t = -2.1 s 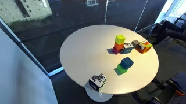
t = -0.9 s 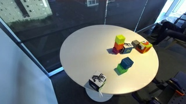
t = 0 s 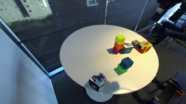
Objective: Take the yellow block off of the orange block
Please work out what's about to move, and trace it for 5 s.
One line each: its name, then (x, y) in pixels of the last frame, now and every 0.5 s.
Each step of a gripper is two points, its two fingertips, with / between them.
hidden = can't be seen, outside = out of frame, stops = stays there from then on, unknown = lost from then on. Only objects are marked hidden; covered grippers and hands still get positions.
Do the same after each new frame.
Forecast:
gripper: (171, 22)/(154, 22) (158, 21)/(142, 22) (150, 25)/(135, 27) (145, 28)/(131, 31) (144, 28)/(130, 31) (144, 30)/(130, 32) (138, 31)/(125, 32) (130, 34)/(119, 35) (126, 36)/(115, 37) (126, 36)/(116, 38) (127, 37)/(117, 39)

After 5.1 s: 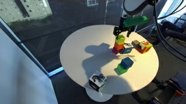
yellow block: (120, 39) (121, 39) (122, 36) (125, 33) (125, 34) (123, 38) (121, 40) stops
gripper: (127, 37)/(117, 39) (125, 38)/(119, 40) (127, 36)/(120, 37) (130, 33)/(124, 34) (129, 34)/(123, 34) (130, 34)/(121, 35) (131, 34)/(120, 35) (134, 33)/(123, 34) (143, 29)/(131, 31) (153, 22)/(139, 24) (167, 14)/(153, 16)

